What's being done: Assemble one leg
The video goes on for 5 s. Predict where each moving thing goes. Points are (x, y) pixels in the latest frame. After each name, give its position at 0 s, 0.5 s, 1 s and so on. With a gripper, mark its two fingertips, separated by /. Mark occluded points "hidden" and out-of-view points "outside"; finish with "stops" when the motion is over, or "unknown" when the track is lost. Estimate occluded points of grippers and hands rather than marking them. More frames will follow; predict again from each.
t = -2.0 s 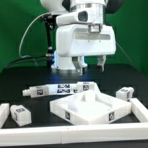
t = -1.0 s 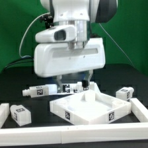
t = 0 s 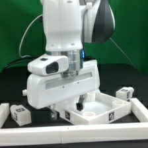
white square tabletop: (90, 108) (90, 108) (95, 110) (99, 112) (102, 112) (106, 113) (107, 114) stops
gripper: (58, 117)/(78, 110) (60, 118)/(76, 111) (63, 114)/(65, 113) (73, 115)/(75, 114) (77, 115)/(79, 115) (73, 114)/(81, 114) (67, 97)/(91, 96) (77, 81)/(102, 81) (88, 84)/(112, 84) (95, 81)/(119, 81) (100, 81)/(121, 82)

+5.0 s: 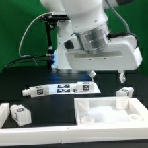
white table leg with tags: (125, 94) (125, 94) (125, 94) (125, 94) (125, 94) (125, 94) (125, 94) (125, 94) (125, 94) (121, 89) (115, 80)
gripper: (100, 81)/(121, 82) (98, 81)/(118, 84) (107, 80)/(126, 84) (121, 81)/(138, 86) (121, 80)/(138, 85) (118, 82)/(137, 84) (112, 85)/(130, 87) (113, 88)/(131, 91) (115, 91)/(132, 94) (119, 92)/(127, 93) (107, 72)/(115, 72)

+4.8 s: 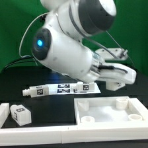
white table leg with tags: (116, 83) (114, 76) (107, 70) (113, 72) (121, 74) (131, 79) (139, 85) (141, 92) (141, 96) (138, 98) (136, 100)
gripper: (111, 80)/(118, 81) (109, 73)/(117, 73) (103, 63)/(113, 62) (110, 63)/(121, 61) (123, 63)/(136, 61) (130, 68)/(143, 66) (130, 74)/(143, 72) (134, 83)/(146, 82) (134, 89)/(145, 87) (133, 90)/(144, 88) (128, 91)/(140, 90)

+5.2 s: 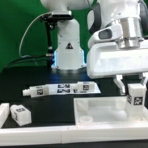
white table leg with tags: (136, 102) (136, 104) (133, 104) (133, 104) (134, 104) (137, 104) (136, 104) (135, 105) stops
gripper: (128, 94)/(140, 93) (128, 96)/(140, 95) (119, 92)/(144, 89) (117, 89)/(145, 86) (124, 99)/outside (131, 98)/(144, 98) (131, 98)/(144, 100) (129, 98)/(136, 101) (127, 97)/(147, 102) (126, 97)/outside (124, 98)/outside

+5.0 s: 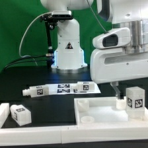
gripper: (124, 98)/outside (130, 98)/(143, 97) (131, 98)/(142, 99) (134, 98)/(139, 100) (125, 98)/outside (123, 98)/outside (129, 98)/(147, 97) (130, 98)/(143, 99) (134, 98)/(140, 101) (131, 97)/(146, 102) (126, 99)/outside

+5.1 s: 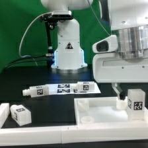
gripper: (125, 99)/outside (125, 100)/outside (130, 99)/(143, 99) (130, 98)/(139, 101) (132, 98)/(136, 101) (124, 95)/outside (122, 98)/outside (129, 98)/(146, 98) (130, 97)/(141, 100) (131, 96)/(135, 100) (132, 96)/(132, 100)

